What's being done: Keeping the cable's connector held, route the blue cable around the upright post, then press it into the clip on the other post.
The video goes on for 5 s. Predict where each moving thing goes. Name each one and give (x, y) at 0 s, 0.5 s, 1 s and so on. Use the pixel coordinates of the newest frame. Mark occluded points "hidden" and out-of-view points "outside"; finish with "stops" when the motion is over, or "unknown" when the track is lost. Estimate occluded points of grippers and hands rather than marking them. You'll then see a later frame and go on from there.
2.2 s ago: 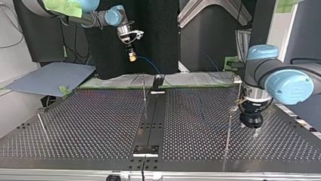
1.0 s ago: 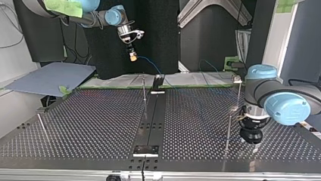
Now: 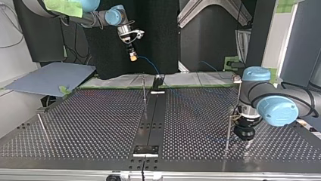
robot's left gripper: (242, 141) (233, 131) (240, 130) (241, 130) (240, 124) (236, 118) (241, 114) (238, 102) (240, 107) (244, 122) (240, 118)

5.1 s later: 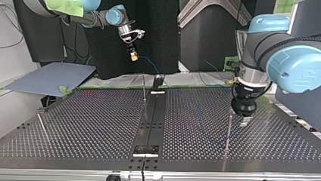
robot's left gripper: (240, 118) (236, 112) (243, 110) (231, 115) (212, 118) (199, 114) (195, 112) (194, 114) (195, 110) (198, 110) (198, 105)

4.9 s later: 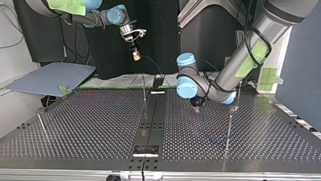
robot's left gripper: (199, 107) (194, 102) (190, 99) (180, 93) (173, 89) (170, 78) (164, 71) (161, 66) (158, 68) (159, 69) (157, 68)

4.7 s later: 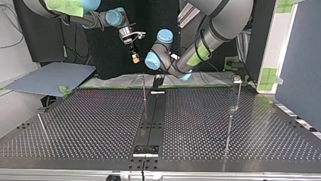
blue cable with connector: (198, 99) (197, 98) (195, 95) (194, 93) (193, 91) (192, 88) (192, 87) stops
robot's left gripper: (159, 68) (154, 68) (150, 69) (148, 73) (150, 75) (151, 76) (152, 77) (152, 78) (151, 81) (151, 80) (151, 83)
robot's right gripper: (137, 59) (132, 61) (124, 65) (119, 70) (116, 72) (116, 76) (116, 78) (116, 80) stops

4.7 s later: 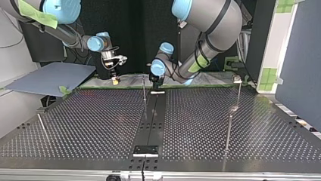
blue cable with connector: (191, 86) (189, 87) (188, 87) (188, 87) (187, 85) (185, 81) (184, 79) stops
robot's left gripper: (151, 82) (151, 85) (151, 91) (152, 91) (154, 85) (149, 75) (149, 72) (147, 73) (146, 73) (146, 72) (151, 67)
robot's right gripper: (116, 81) (115, 83) (114, 87) stops

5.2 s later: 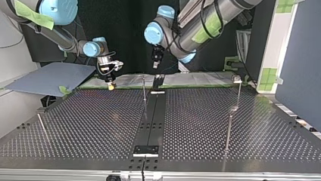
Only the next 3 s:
robot's left gripper: (155, 63) (162, 56) (169, 49) (166, 53) stops

